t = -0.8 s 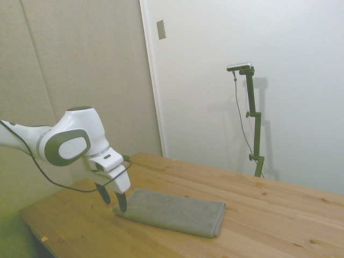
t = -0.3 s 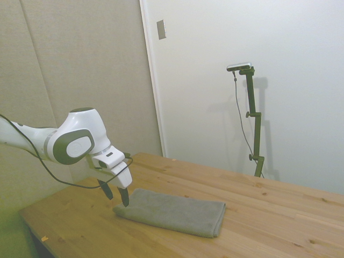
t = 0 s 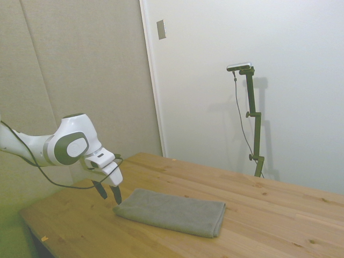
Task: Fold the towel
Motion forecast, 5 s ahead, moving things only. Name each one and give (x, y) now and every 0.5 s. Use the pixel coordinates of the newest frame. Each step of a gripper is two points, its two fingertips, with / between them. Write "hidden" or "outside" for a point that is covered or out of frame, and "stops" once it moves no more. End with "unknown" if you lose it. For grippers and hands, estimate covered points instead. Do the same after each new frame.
gray towel: (171, 212) (171, 212) (171, 212) (171, 212) (172, 212) (174, 213) (177, 213) (183, 211) (191, 210) (196, 209) (203, 211)
gripper: (120, 202)/(107, 197) (123, 203)/(112, 202) (127, 203)/(117, 204) (135, 204)/(126, 206) (141, 205)/(132, 207) (140, 207)/(133, 208) (139, 209)/(137, 209) (148, 199)/(148, 199) (166, 188)/(166, 188) (172, 183)/(172, 183) (191, 198)/(190, 197)

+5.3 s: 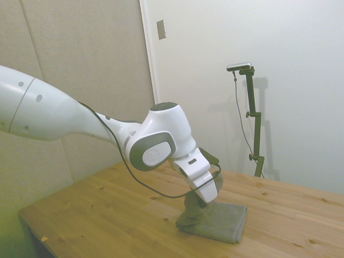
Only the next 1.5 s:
gripper: (203, 205)/(203, 205) (206, 211)/(206, 210) (209, 209)/(204, 204) (186, 190)/(173, 181)

